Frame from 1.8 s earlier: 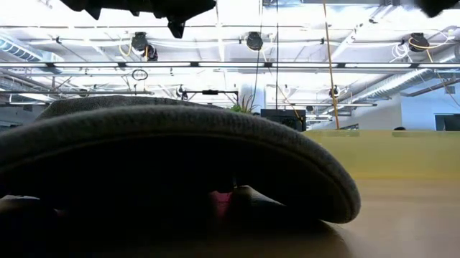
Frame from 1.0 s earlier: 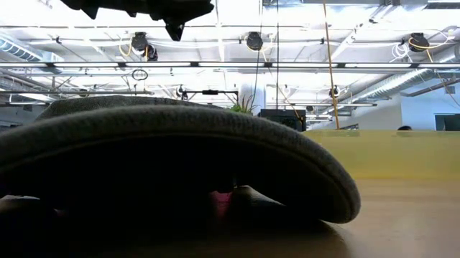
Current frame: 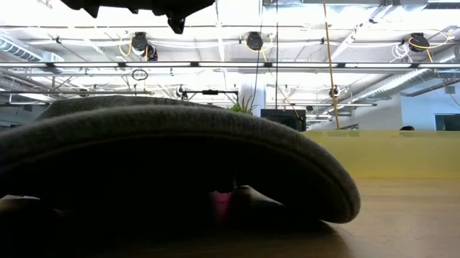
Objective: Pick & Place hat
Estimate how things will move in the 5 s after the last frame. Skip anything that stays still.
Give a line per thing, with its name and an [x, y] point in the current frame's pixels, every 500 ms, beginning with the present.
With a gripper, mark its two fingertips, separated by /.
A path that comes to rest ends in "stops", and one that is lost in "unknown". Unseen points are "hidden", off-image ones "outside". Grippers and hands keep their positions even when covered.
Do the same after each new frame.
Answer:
dark gray baseball cap: hidden hidden hidden hidden hidden [391, 64] [326, 79] [343, 102] [359, 125] [370, 142] [371, 153]
robot's left gripper: outside outside outside outside outside outside outside outside [205, 16]/[202, 11] [178, 5]/[174, 0] [178, 1]/outside
robot's right gripper: outside outside outside outside outside [387, 31]/[387, 32] [313, 49]/[313, 49] [328, 86]/[328, 86] [347, 105]/[347, 105] [351, 114]/[351, 114] [345, 127]/[346, 128]

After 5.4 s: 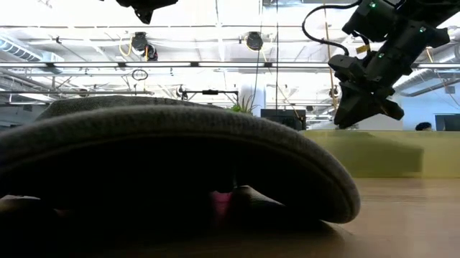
robot's right gripper: [332, 122]/[335, 125] [320, 100]/[326, 107] [318, 55]/[317, 64] [298, 52]/[298, 57] [289, 66]/[288, 69] [295, 85]/[292, 87] [295, 81]/[292, 84] [303, 80]/[299, 84] stops

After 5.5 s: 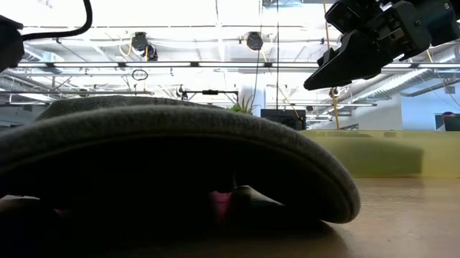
olive green baseball cap: hidden [27, 42] [111, 40] [149, 65] [147, 79] [145, 79] [145, 79] [158, 102] [158, 102] [165, 107] [170, 110]
robot's left gripper: outside outside outside [164, 45]/[164, 43] [157, 62]/[158, 60] [153, 62]/[154, 62] [153, 63]/[154, 61] [154, 66]/[157, 59] [165, 65]/[170, 56] [166, 109]/[170, 105] [171, 92]/[171, 92]
robot's right gripper: [304, 80]/[300, 84] [303, 80]/[299, 83] [303, 80]/[299, 83] [307, 86]/[303, 89] [308, 87]/[303, 90] [309, 88]/[304, 91] [309, 88]/[304, 91] [309, 88]/[304, 91] [306, 84]/[302, 87] [307, 86]/[303, 89] [309, 90]/[305, 92]

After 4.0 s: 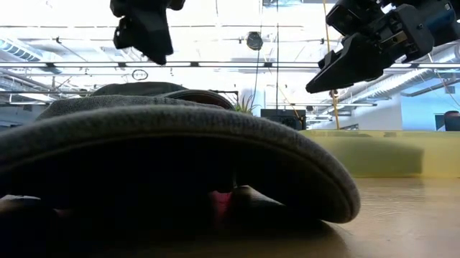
olive green baseball cap: [158, 102] [165, 107] [170, 110] [170, 111] [169, 112] [167, 113] hidden [138, 109] [123, 108] [111, 108] hidden
robot's left gripper: [165, 65]/[170, 56] [166, 109]/[170, 105] [171, 92]/[171, 92] [171, 98]/[175, 89] [175, 104]/[179, 97] [176, 101]/[176, 100] [156, 103]/[156, 103] [147, 97]/[148, 96] [154, 113]/[155, 113] [172, 90]/[176, 85] [178, 85]/[182, 85]
robot's right gripper: [306, 84]/[302, 87] [307, 86]/[303, 89] [309, 90]/[305, 92] [311, 92]/[306, 94] [316, 102]/[311, 104] [315, 101]/[311, 103] [315, 101]/[311, 103] [316, 101]/[311, 103] [314, 99]/[309, 101] [314, 99]/[309, 101] [297, 60]/[294, 65]

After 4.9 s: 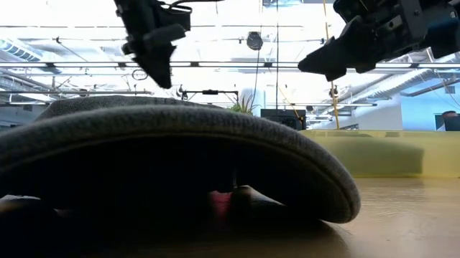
robot's left gripper: [165, 88]/[170, 88] [181, 104]/[185, 104] [155, 135]/[159, 136] [165, 116]/[169, 116] [152, 61]/[152, 58] [97, 54]/[89, 48] [70, 104]/[61, 101] [96, 122]/[91, 122] [98, 132]/[93, 132] [131, 72]/[125, 68] [153, 68]/[152, 67]
robot's right gripper: [297, 60]/[294, 65] [300, 66]/[296, 70] [302, 77]/[299, 81] [295, 58]/[293, 62] [250, 48]/[250, 49] [196, 75]/[196, 75] [173, 94]/[173, 94] [168, 115]/[168, 115] [167, 114]/[167, 114] [168, 125]/[168, 125] [168, 123]/[168, 123]

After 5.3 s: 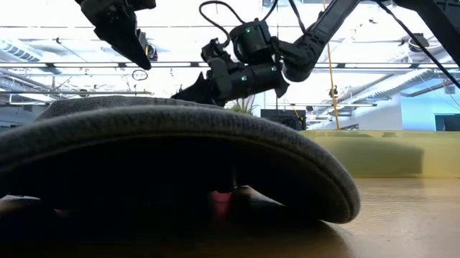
robot's left gripper: [152, 70]/[150, 68] [156, 67]/[155, 65] [151, 87]/[150, 86] [155, 83]/[155, 83] [157, 66]/[157, 64] [158, 68]/[158, 66] [152, 71]/[151, 68] [151, 70]/[150, 67] [151, 70]/[150, 66] [133, 75]/[129, 72] [116, 86]/[111, 84]
robot's right gripper: [170, 100]/[170, 100] [179, 123]/[179, 123] [176, 121]/[176, 121] [172, 121]/[172, 121] [169, 135]/[169, 135] [176, 149]/[176, 149] [179, 138]/[179, 138] [184, 145]/[184, 145] [183, 127]/[183, 127] [193, 113]/[193, 113] [205, 124]/[205, 124]

